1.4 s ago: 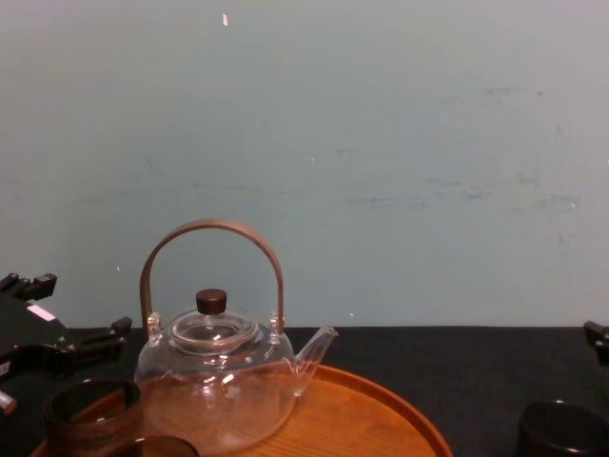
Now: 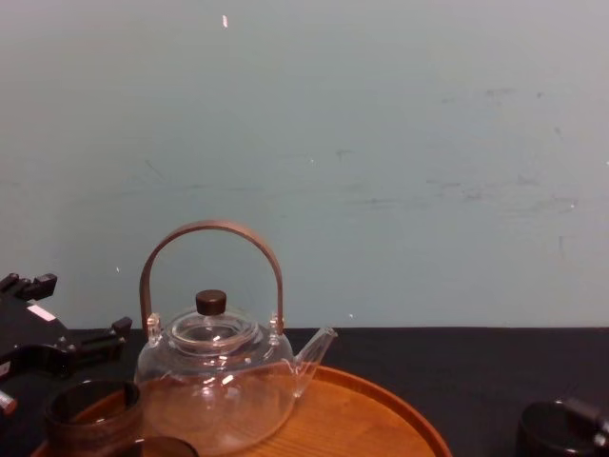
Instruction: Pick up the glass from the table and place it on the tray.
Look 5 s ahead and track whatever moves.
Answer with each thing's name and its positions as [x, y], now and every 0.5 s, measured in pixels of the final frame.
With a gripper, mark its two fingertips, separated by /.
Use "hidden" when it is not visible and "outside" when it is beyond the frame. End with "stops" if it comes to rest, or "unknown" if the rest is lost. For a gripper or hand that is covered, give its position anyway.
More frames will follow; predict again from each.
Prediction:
right gripper: [566, 411]/[607, 357] [563, 440]/[607, 403] [561, 455]/[605, 436] outside outside outside outside outside outside outside outside

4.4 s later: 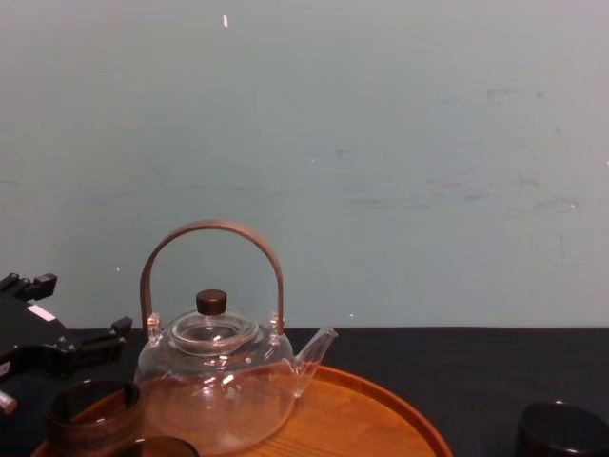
right gripper: outside outside outside outside outside outside outside [305, 455]/[358, 446] [405, 455]/[459, 441] [503, 455]/[558, 452] [511, 455]/[574, 438]

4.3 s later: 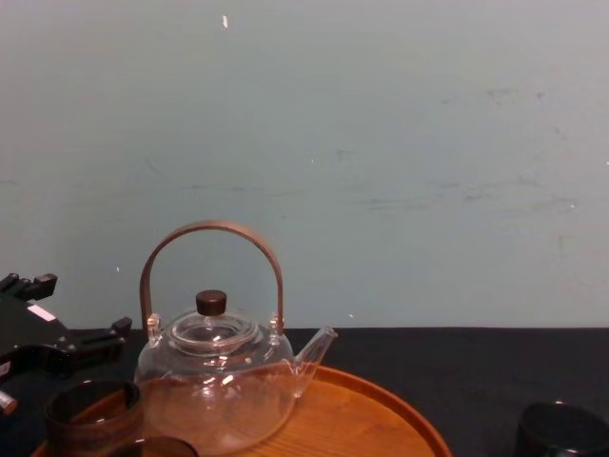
amber glass cup: [563, 442] [563, 442] [563, 442] [563, 442] [563, 442] [563, 442] [562, 441] [561, 440] [557, 436] [536, 416] [504, 406]
right gripper: [500, 455]/[552, 455] [508, 455]/[568, 444] [517, 455]/[583, 430] [517, 455]/[586, 420] [512, 455]/[576, 419] [512, 455]/[576, 419] [514, 455]/[574, 419] [516, 455]/[573, 419] [512, 451]/[568, 413] [491, 427]/[547, 386] [459, 417]/[514, 373]

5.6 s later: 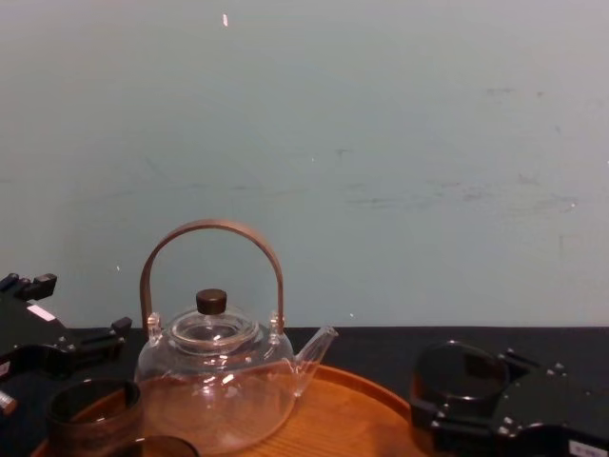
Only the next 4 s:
amber glass cup: [458, 398] [423, 400] [382, 412] [366, 423] [365, 431] stops
right gripper: [413, 410]/[467, 364] [380, 412]/[434, 365] [342, 427]/[393, 376] [327, 439]/[378, 386] [325, 441]/[378, 384] [341, 403]/[394, 340] [432, 365]/[494, 308] [492, 388]/[546, 333] [552, 411]/[599, 357]

